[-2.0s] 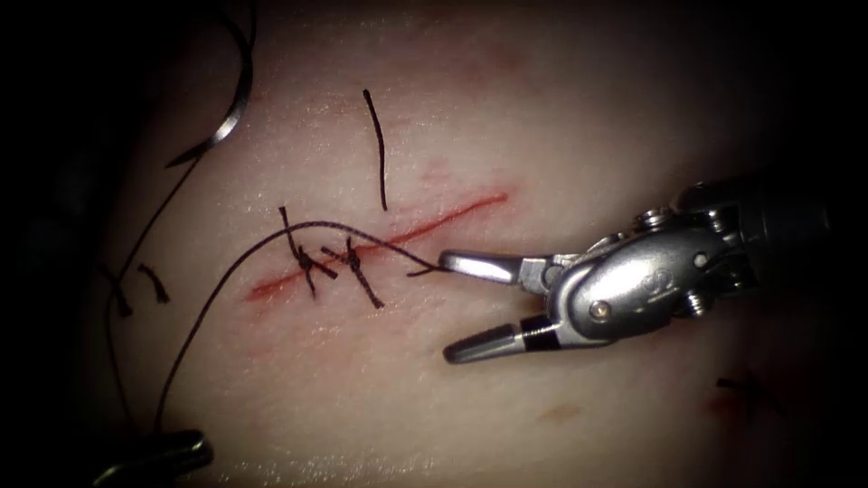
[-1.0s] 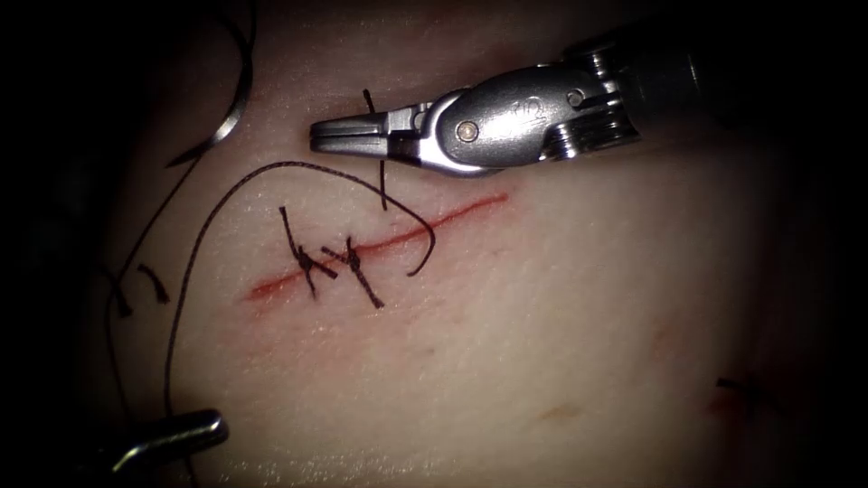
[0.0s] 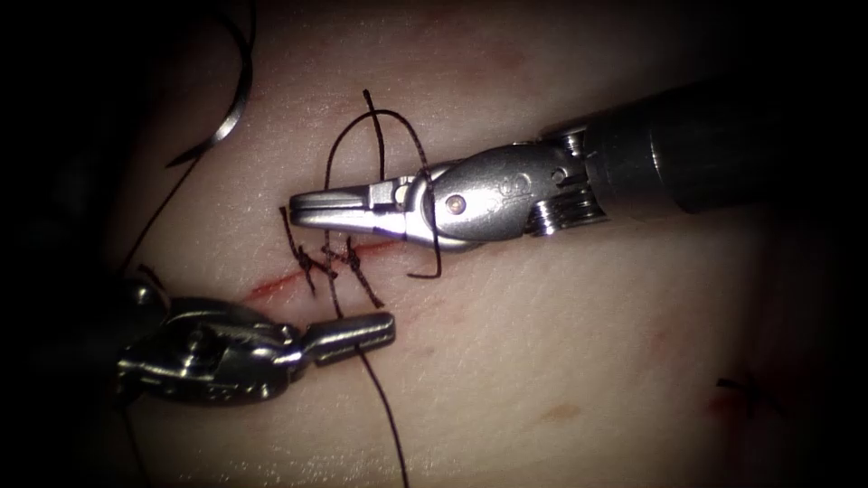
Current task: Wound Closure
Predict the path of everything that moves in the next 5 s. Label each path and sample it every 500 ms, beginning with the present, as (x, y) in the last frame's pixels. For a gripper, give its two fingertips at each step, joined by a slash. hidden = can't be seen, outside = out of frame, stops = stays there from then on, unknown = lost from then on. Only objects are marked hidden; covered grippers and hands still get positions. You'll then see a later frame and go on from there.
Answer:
black suture thread: (319, 291) (323, 308) (322, 313) (312, 298) (317, 287) (325, 291) (329, 295) (340, 302) (349, 308) (350, 307) (345, 298)
left gripper: (392, 320)/(393, 336) (395, 351)/(395, 368) (386, 312)/(385, 331) (357, 165)/(357, 188) (359, 125)/(360, 144) (351, 159)/(353, 176) (343, 220)/(345, 236) (376, 252)/(378, 267) (401, 283)/(403, 297) (406, 283)/(407, 299) (394, 243)/(396, 260)
right gripper: (290, 202)/(292, 217) (277, 199)/(282, 263) (277, 214)/(288, 306) (297, 255)/(317, 344) (301, 265)/(327, 353) (322, 251)/(344, 326) (341, 216)/(359, 294) (337, 202)/(359, 298) (351, 178)/(353, 268) (368, 137)/(345, 219) (363, 103)/(328, 177)

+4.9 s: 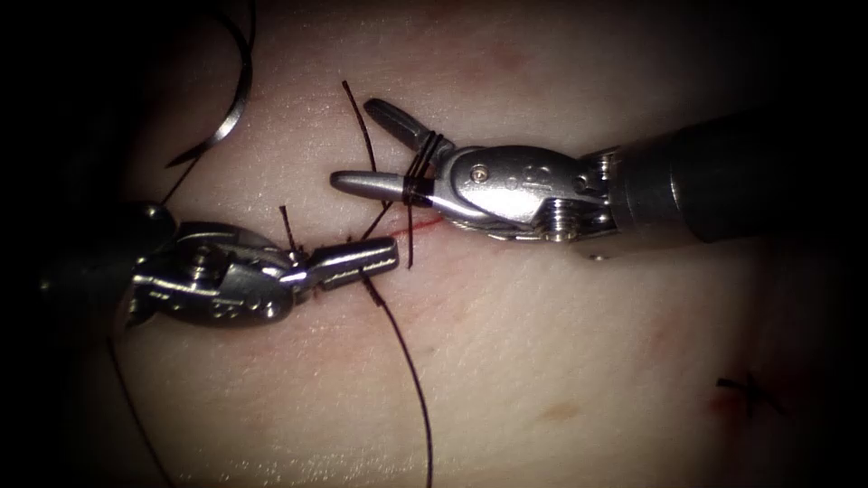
black suture thread: (346, 298) (342, 296) (328, 298) (312, 298) (258, 251) (224, 210) (229, 199) (231, 186) (228, 177) (228, 180) (230, 190)
left gripper: (395, 244)/(397, 262) (389, 237)/(392, 253) (362, 251)/(365, 268) (324, 152)/(327, 168) (244, 39)/(247, 54) outside outside outside outside outside outside
right gripper: (366, 104)/(332, 179) (349, 96)/(311, 167) (357, 108)/(351, 121) (376, 144)/(369, 157) (381, 192)/(374, 205) (406, 236)/(400, 248) (404, 257)/(398, 270) (411, 280)/(404, 292) (407, 300)/(399, 312) (406, 312)/(399, 325) (412, 315)/(401, 336)

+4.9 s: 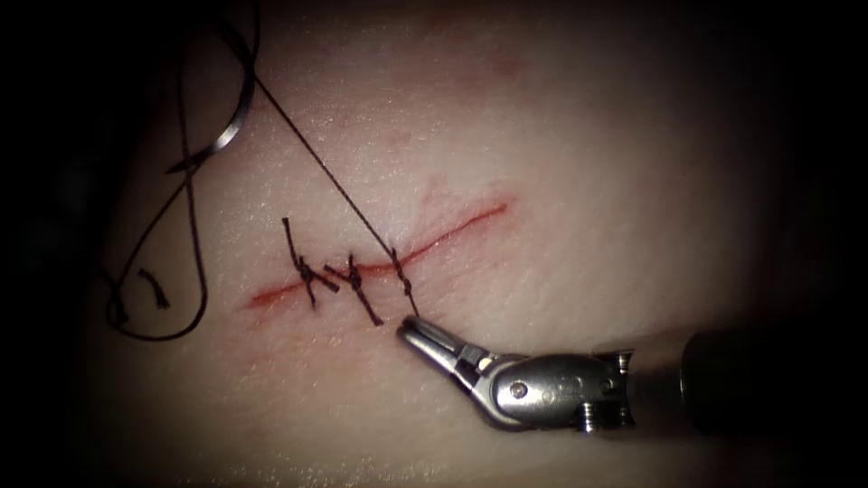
black suture thread: (228, 184) (239, 212) (238, 259) (231, 310) (231, 332) (237, 335) (252, 309) (263, 288) (271, 271) (271, 275) (267, 279)
left gripper: outside (217, 53)/(222, 68) (231, 140)/(236, 158) (251, 271)/(255, 294) (259, 347)/(263, 371) (278, 361)/(281, 382) (314, 279)/(317, 297) (346, 213)/(348, 228) (374, 156)/(377, 171) (372, 163)/(375, 178) (366, 177)/(368, 192)
right gripper: (406, 320)/(399, 332) (440, 293)/(409, 352) (402, 287)/(376, 362) (325, 289)/(320, 354) (287, 266)/(284, 299) (283, 235)/(282, 249) (329, 192)/(330, 207) (359, 199)/(362, 213) (378, 239)/(385, 252) (368, 292)/(402, 329) (374, 307)/(432, 354)

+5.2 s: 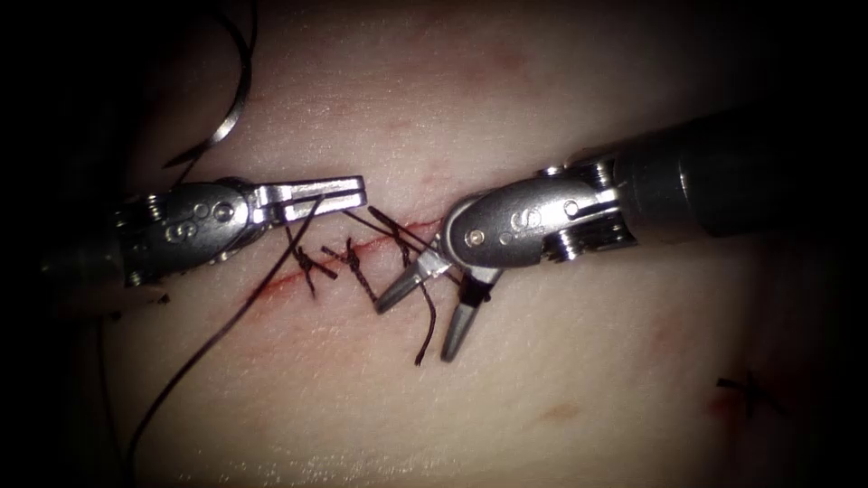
black suture thread: (264, 281) (255, 287) (247, 291) (255, 336) (266, 352) (281, 352) (296, 352) stops
left gripper: (364, 183)/(365, 199) (338, 201)/(339, 216) (312, 229)/(313, 245) (310, 394)/(311, 410) outside outside outside outside outside outside outside
right gripper: (378, 309)/(445, 359) (372, 329)/(437, 375) (406, 348)/(416, 357) (400, 294)/(412, 304) (389, 260)/(401, 270) (379, 236)/(391, 247) (369, 211)/(380, 223) (369, 179)/(393, 212) (372, 145)/(412, 205) (388, 136)/(421, 191) (412, 144)/(423, 173)

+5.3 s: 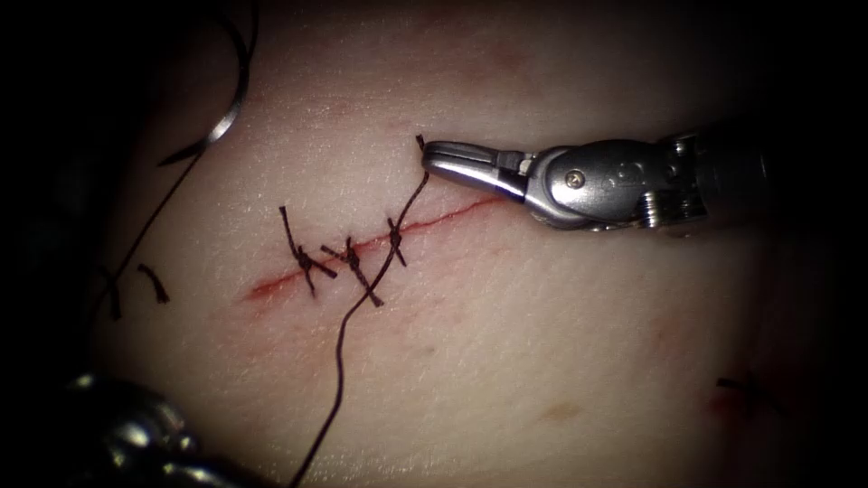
black suture thread: (292, 352) (296, 344) (293, 328) (293, 309) (312, 303) (307, 291) (294, 268) (296, 268) (302, 285) (294, 286) (282, 282)
left gripper: (278, 486)/(274, 486) (373, 403)/(363, 424) (448, 294)/(438, 328) (504, 196)/(499, 227) (556, 174)/(553, 203) (544, 140)/(542, 166) (494, 103)/(493, 126) (455, 106)/(455, 126) (428, 132)/(428, 149) (382, 160)/(383, 177) (337, 198)/(339, 214)
right gripper: (427, 149)/(425, 163) (392, 179)/(390, 194) (367, 208)/(364, 224) (357, 225)/(352, 240) (332, 229)/(325, 242) (286, 266)/(283, 279) (265, 319)/(266, 333) (270, 327)/(280, 367) (282, 306)/(303, 388) (313, 270)/(336, 363) (357, 224)/(371, 308)

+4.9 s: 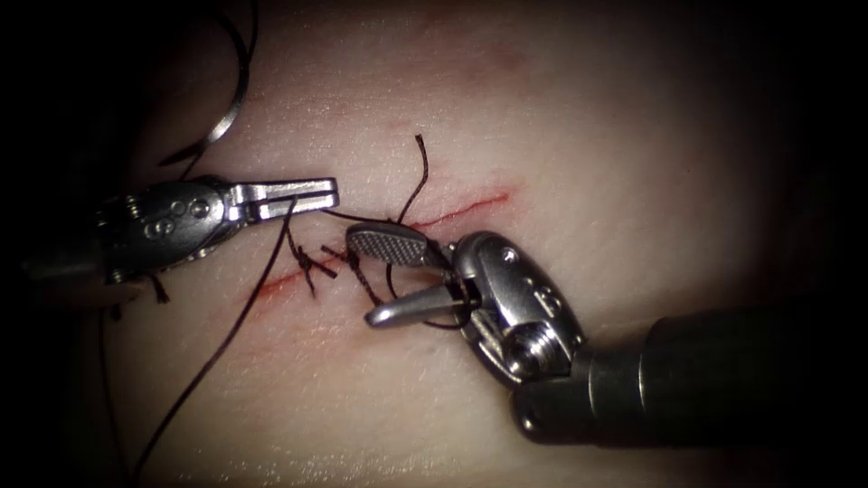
black suture thread: (278, 278) (298, 298) (319, 319) (325, 305) (330, 305) (312, 294) (259, 245) (217, 176) (224, 163) stops
left gripper: (335, 184)/(336, 201) (346, 252)/(347, 268) (357, 320)/(358, 336) (377, 287)/(380, 306) (384, 287)/(386, 305) (359, 245)/(360, 261) (282, 127)/(284, 142) (217, 4)/(221, 18) outside outside outside
right gripper: (349, 235)/(368, 320) (390, 182)/(383, 262) (431, 130)/(399, 205) (438, 121)/(399, 174) (402, 144)/(384, 172) (380, 165)/(375, 177) (383, 183)/(377, 196) (396, 205)/(391, 218) (396, 230)/(391, 244) (402, 243)/(397, 256) (406, 251)/(400, 263)

